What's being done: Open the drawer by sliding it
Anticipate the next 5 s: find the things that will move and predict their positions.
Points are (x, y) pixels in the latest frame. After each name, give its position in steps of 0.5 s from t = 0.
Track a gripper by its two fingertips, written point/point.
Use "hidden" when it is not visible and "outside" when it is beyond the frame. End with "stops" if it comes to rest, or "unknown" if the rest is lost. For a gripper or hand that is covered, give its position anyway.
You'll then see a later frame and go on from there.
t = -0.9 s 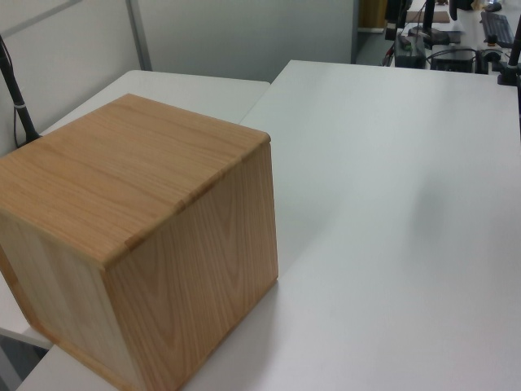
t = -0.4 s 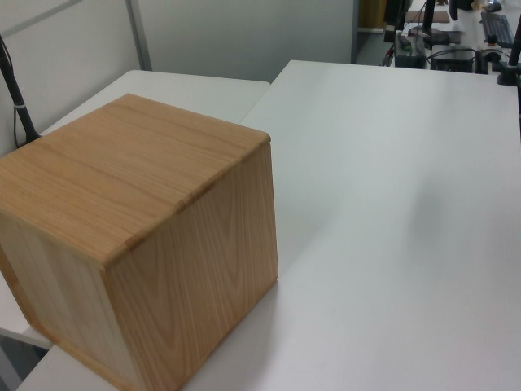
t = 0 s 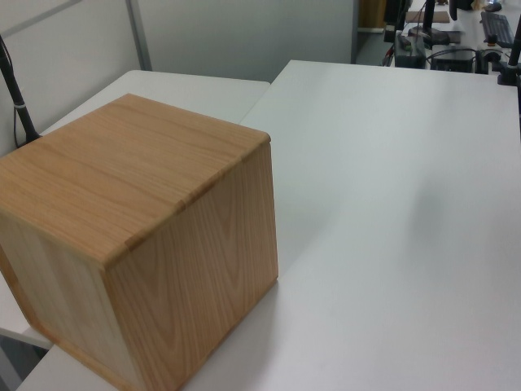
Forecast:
wooden drawer: hidden hidden hidden hidden hidden hidden hidden hidden hidden (195, 147) (209, 136)
gripper: (399, 30)/(390, 42) (373, 37)/(369, 49) (304, 77)/(284, 83) (260, 113)/(234, 111) (238, 127)/(220, 124) (227, 135)/(210, 131) (219, 139)/(208, 136) (215, 138)/(210, 137) (215, 137)/(211, 136) (218, 128)/(214, 127) (230, 114)/(227, 114)

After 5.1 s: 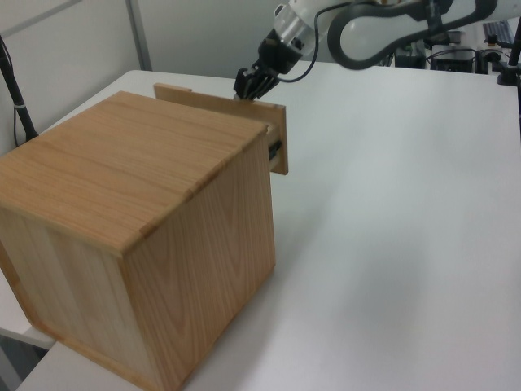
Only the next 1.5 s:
wooden drawer: (213, 133) (241, 118) (256, 112) (263, 113)
gripper: (235, 110)/(232, 110) (267, 90)/(265, 91) (285, 83)/(283, 84) (295, 78)/(293, 81)

